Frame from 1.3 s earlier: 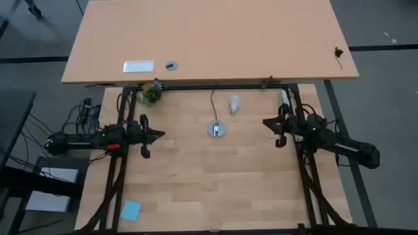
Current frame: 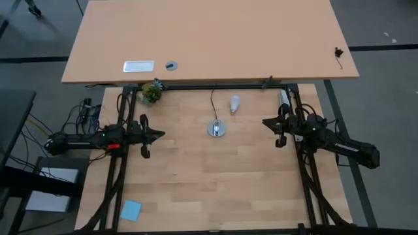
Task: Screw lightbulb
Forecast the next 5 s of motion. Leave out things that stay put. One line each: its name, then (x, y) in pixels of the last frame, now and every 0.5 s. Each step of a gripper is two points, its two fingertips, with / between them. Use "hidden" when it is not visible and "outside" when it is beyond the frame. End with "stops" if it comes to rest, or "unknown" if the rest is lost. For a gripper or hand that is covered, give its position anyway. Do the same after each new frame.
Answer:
robot's left gripper: (165, 133)/(165, 134) (165, 133)/(165, 134) (165, 133)/(165, 134) (161, 128)/(161, 129) (162, 129)/(162, 130) (178, 122)/(178, 123) (205, 125)/(205, 125) (228, 113)/(229, 114) (231, 107)/(236, 110) (230, 107)/(236, 110) (228, 108)/(235, 111)

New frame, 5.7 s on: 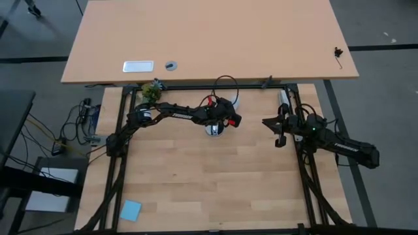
white lightbulb: (234, 104) (234, 104) (234, 104) hidden (222, 109) (224, 109) (226, 108) (228, 109) (230, 110) (233, 109) (234, 109)
robot's left gripper: (227, 107)/(235, 111) (237, 97)/(242, 101) (241, 100)/(243, 101) (237, 100)/(237, 100) (236, 104)/(236, 104) (220, 97)/(220, 97) (222, 98)/(222, 98) (225, 93)/(225, 93) (229, 106)/(229, 106) (228, 112)/(228, 112) (236, 104)/(236, 104)
robot's right gripper: (262, 122)/(263, 120) (262, 122)/(263, 120) (262, 122)/(263, 120) (263, 122)/(263, 119) (263, 121)/(263, 120) (267, 118)/(267, 116) (263, 119)/(263, 118) (259, 118)/(259, 117) (253, 118)/(254, 117) (250, 123)/(251, 121) (241, 121)/(247, 118)

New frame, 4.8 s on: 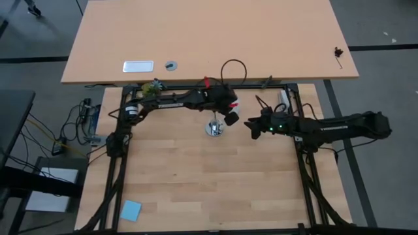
robot's left gripper: (232, 105)/(232, 105) (240, 104)/(240, 104) (249, 100)/(249, 100) (252, 93)/(252, 93) (255, 105)/(255, 105) (245, 112)/(245, 112) (223, 116)/(223, 117) (212, 114)/(212, 114) (210, 117)/(210, 117) (210, 118)/(210, 118) (207, 113)/(207, 113)
robot's right gripper: (243, 122)/(248, 119) (237, 121)/(243, 118) (236, 123)/(242, 117) (237, 123)/(242, 115) (237, 125)/(241, 117) (238, 123)/(243, 116) (241, 119)/(247, 113) (237, 114)/(245, 110) (227, 115)/(236, 111) (229, 114)/(233, 111) (224, 113)/(228, 110)

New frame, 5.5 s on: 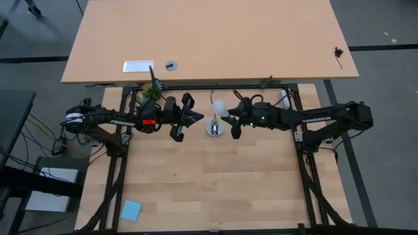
white lightbulb: (221, 109) (216, 119) (217, 113) (215, 110) (213, 112) stops
robot's left gripper: (203, 115)/(202, 115) (204, 115)/(204, 115) (207, 114)/(206, 118) (210, 111)/(210, 121) stops
robot's right gripper: (221, 118)/(223, 112) (216, 126)/(217, 120) (220, 118)/(221, 111) (213, 118)/(213, 111) (212, 121)/(212, 114) (211, 121)/(212, 114) (211, 121)/(212, 114) (211, 123)/(211, 115) (209, 124)/(209, 117) (209, 125)/(209, 117) (208, 124)/(209, 114)

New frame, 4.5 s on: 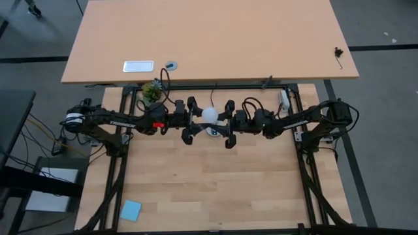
white lightbulb: (210, 116) (211, 114) (208, 113) (214, 114) stops
robot's left gripper: (212, 113)/(211, 123) (212, 113)/(211, 123) (209, 111)/(208, 121) (212, 111)/(213, 120) (219, 115)/(220, 123) (218, 113)/(221, 121) (218, 113)/(220, 121) (218, 112)/(221, 120) (218, 112)/(221, 120) (213, 112)/(217, 122) (203, 119)/(206, 130)
robot's right gripper: (209, 125)/(209, 117) (208, 124)/(209, 114) (213, 124)/(214, 112) (224, 117)/(227, 106) (218, 114)/(222, 104) (220, 113)/(226, 105) (216, 118)/(224, 107) (216, 120)/(223, 110) stops

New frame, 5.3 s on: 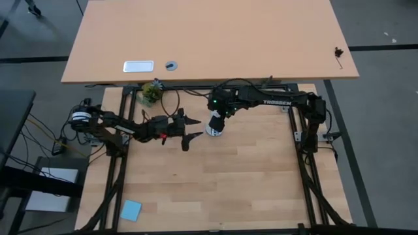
white lightbulb: (215, 117) (216, 123) (214, 125) (213, 126) (211, 124) (211, 121) (210, 119) (213, 120) (214, 121) (213, 119) (213, 117)
round silver lamp socket with cord: (214, 127) (214, 135) (213, 136) (210, 135) (208, 133) (207, 131) (207, 130) (211, 132) stops
robot's left gripper: (201, 122)/(203, 132) (202, 124)/(203, 134) (203, 125)/(205, 135) (203, 123)/(205, 133) (203, 124)/(205, 133) (200, 122)/(203, 131) (201, 126)/(203, 134) (208, 131)/(209, 138) stops
robot's right gripper: (213, 123)/(218, 113) (214, 132)/(218, 122) (211, 133)/(216, 122) (208, 133)/(212, 122) (208, 130)/(212, 120) (206, 128)/(210, 118) (205, 126)/(209, 116) (211, 129)/(215, 119) (209, 127)/(214, 118) (209, 125)/(214, 115) (207, 123)/(212, 111)

